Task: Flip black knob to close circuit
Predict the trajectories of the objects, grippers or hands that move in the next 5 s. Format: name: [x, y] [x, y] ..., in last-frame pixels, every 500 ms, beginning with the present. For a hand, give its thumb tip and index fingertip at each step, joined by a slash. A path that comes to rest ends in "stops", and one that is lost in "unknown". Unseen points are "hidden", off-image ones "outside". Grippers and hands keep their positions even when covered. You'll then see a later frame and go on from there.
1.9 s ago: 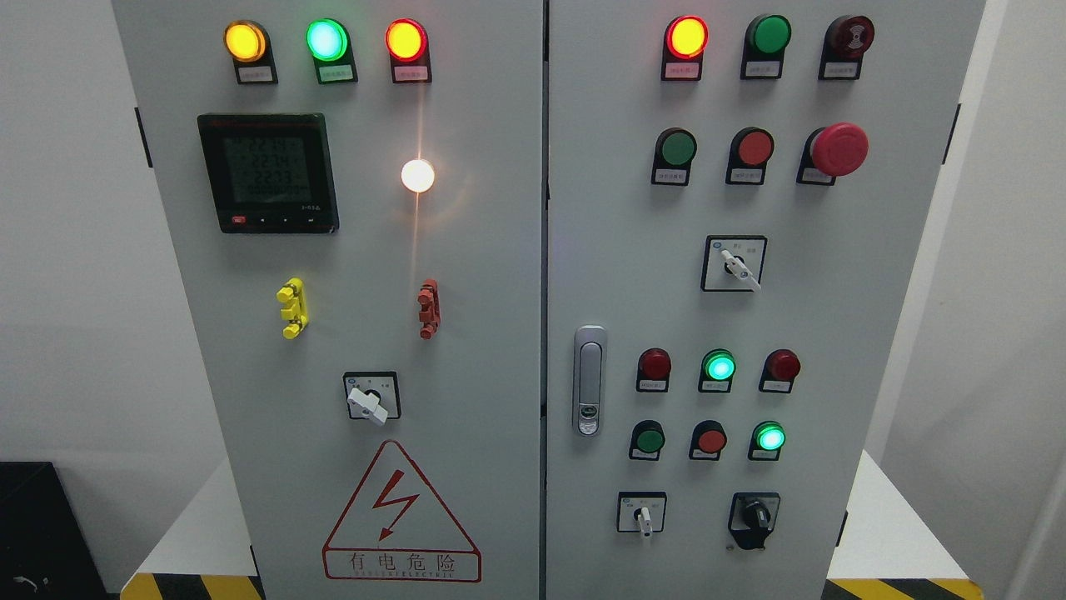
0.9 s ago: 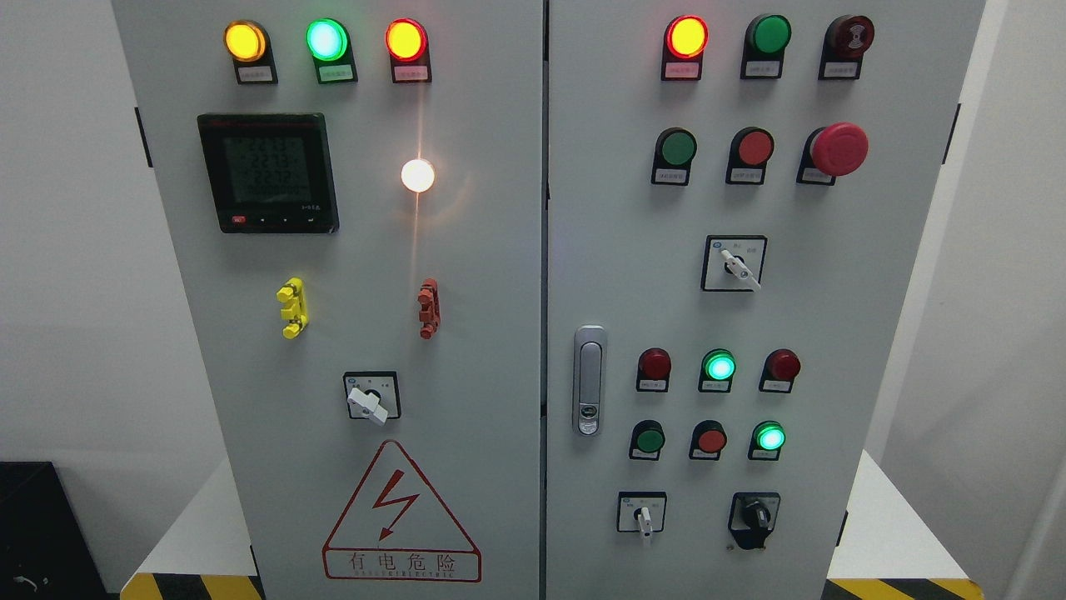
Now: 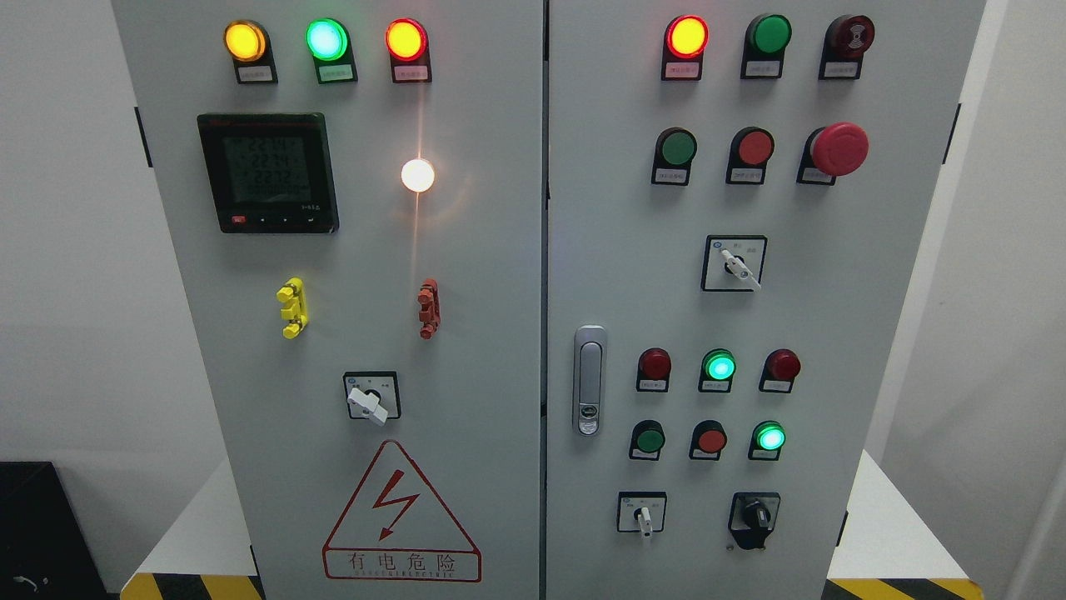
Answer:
right robot hand: outside outside outside outside outside outside outside [720, 568]/[783, 567] [726, 556]/[788, 556] [731, 547]/[793, 550] [736, 541]/[797, 545]

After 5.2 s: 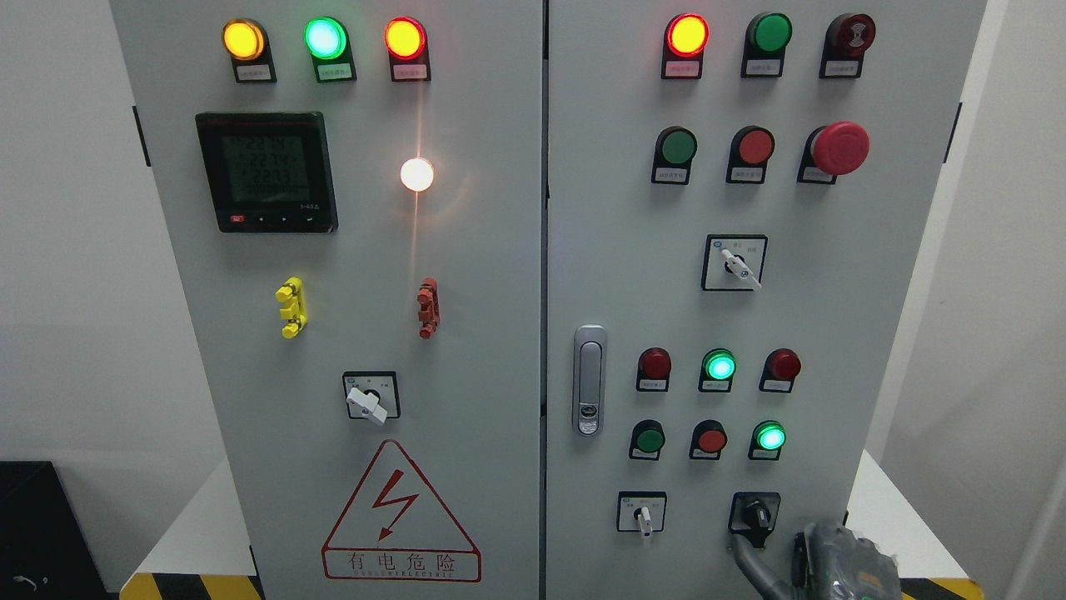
right robot hand: [738, 538]/[799, 543] [741, 537]/[808, 540] [755, 540]/[821, 540] [766, 542]/[828, 538] [769, 542]/[831, 537] [763, 538]/[823, 533] [748, 533]/[815, 532] [730, 548]/[793, 545] outside outside outside

